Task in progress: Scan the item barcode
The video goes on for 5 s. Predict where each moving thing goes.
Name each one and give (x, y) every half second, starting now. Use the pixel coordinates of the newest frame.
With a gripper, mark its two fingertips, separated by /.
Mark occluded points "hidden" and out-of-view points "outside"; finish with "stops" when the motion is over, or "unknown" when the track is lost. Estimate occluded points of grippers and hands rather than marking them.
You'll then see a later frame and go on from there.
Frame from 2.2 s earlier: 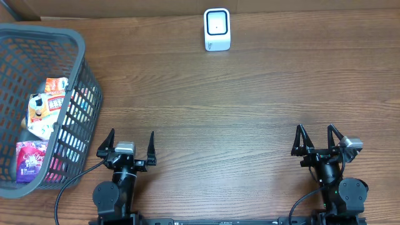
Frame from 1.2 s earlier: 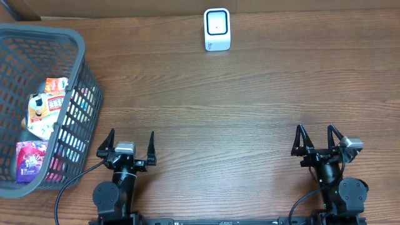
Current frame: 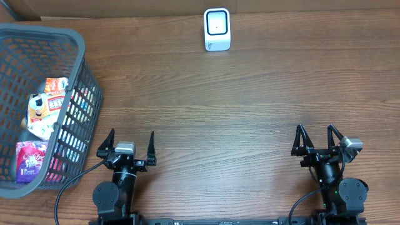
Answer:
purple Carefree pack: (38, 161) (38, 161) (38, 161) (38, 161) (38, 161) (38, 161) (38, 161) (38, 161) (38, 161) (35, 157) (27, 148)
robot's left gripper: (115, 130)/(149, 133) (115, 130)/(149, 133) (115, 130)/(149, 133) (115, 130)/(149, 133) (120, 129)/(153, 133) (100, 108)/(139, 111) (60, 53)/(104, 47) outside (17, 145)/(37, 114) (34, 162)/(48, 132) (47, 157)/(51, 149)

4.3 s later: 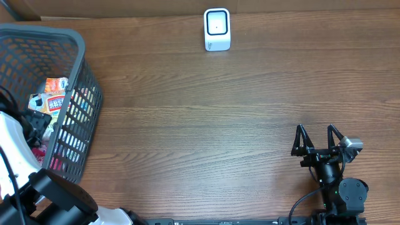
purple Carefree pack: (38, 161) (30, 152) (23, 142) (14, 117) (110, 53) (188, 105) (193, 129) (193, 134) stops
robot's left gripper: (28, 160)/(44, 129) (39, 164)/(53, 135) (51, 156)/(52, 155) (2, 96)/(2, 96) (119, 61)/(119, 61) (185, 108)/(185, 108) (188, 127)/(190, 124) (184, 103)/(195, 96) (80, 66)/(122, 55) outside/(10, 94) (41, 158)/(60, 132)

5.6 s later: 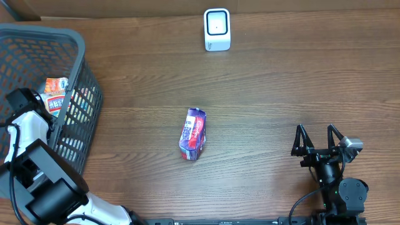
purple Carefree pack: (193, 134) (193, 134) (193, 134) (193, 134) (188, 136) (176, 137) (162, 136) stops
white tube with gold cap: (51, 133) (49, 130) (31, 107) (147, 72) (212, 107) (218, 120) stops
yellow snack bag: (56, 109) (57, 107) (55, 110) (55, 111) (55, 111) (55, 111) (55, 111) (55, 111) (55, 109) (41, 87) (63, 63)
robot's left gripper: (51, 142)/(53, 139) (52, 140)/(52, 140) outside (158, 69)/(159, 69) (222, 106)/(223, 106) (189, 59)/(223, 66) (6, 86)/(43, 58) (28, 112)/(52, 87) (63, 112)/(68, 104) (45, 98)/(45, 98) (67, 59)/(68, 59)

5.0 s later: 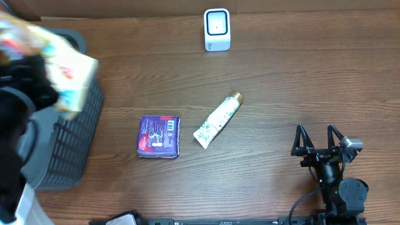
yellow snack bag: (50, 64) (157, 77) (182, 109) (186, 114) stops
small orange tissue pack: hidden hidden (56, 86) (56, 86) (56, 86) hidden hidden hidden (20, 46) (157, 57) (240, 104)
robot's left gripper: (51, 59)/(52, 59) (190, 99)/(191, 99) (139, 56)/(177, 51) outside (29, 97)/(57, 79) (41, 93)/(69, 83) (53, 92)/(65, 88) (59, 91)/(59, 91) (27, 61)/(27, 61) (170, 75)/(170, 75) (240, 117)/(240, 117)

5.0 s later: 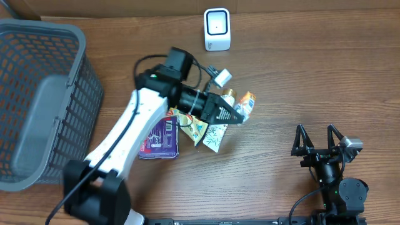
small orange tissue pack: (245, 107) (248, 120) (247, 125) (246, 129) stops
robot's left gripper: (241, 119)/(241, 119) (246, 127)/(246, 126) (242, 131)/(243, 131) (242, 139)/(250, 139) (258, 109)/(258, 109) (236, 87)/(236, 87) (209, 80)/(227, 83) (192, 68)/(218, 71) (189, 74)/(215, 78) (186, 74)/(213, 78) (184, 73)/(216, 79)
robot's right gripper: (299, 125)/(328, 125) (291, 133)/(316, 139) (292, 134)/(318, 142) (285, 133)/(309, 135) (294, 134)/(294, 134) (275, 145)/(287, 144) (278, 128)/(278, 128) (252, 127)/(252, 127) (246, 121)/(246, 121) (250, 129)/(250, 129) (246, 119)/(248, 121)

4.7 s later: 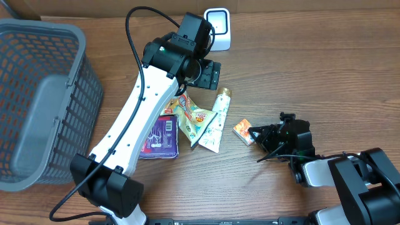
small orange tissue pack: (246, 132) (246, 131) (246, 131) (246, 131) (246, 131) (246, 133) (247, 134) (246, 133) (233, 115) (224, 93) (224, 78)
robot's left gripper: (186, 74)/(214, 78) (180, 72)/(213, 77) (148, 51)/(184, 51) (127, 47)/(163, 43) (115, 49)/(151, 45) (115, 49)/(151, 45) (114, 50)/(150, 47) (113, 51)/(150, 49) (113, 51)/(149, 49) (109, 51)/(146, 49) (108, 51)/(145, 49)
robot's right gripper: (250, 130)/(250, 130) (240, 115)/(249, 123) (264, 126)/(281, 147) (253, 117)/(275, 137) (239, 107)/(260, 129) (237, 117)/(258, 138) (239, 128)/(261, 147) (243, 133)/(259, 141) (234, 118)/(249, 120) (228, 89)/(237, 87) (223, 81)/(232, 76)

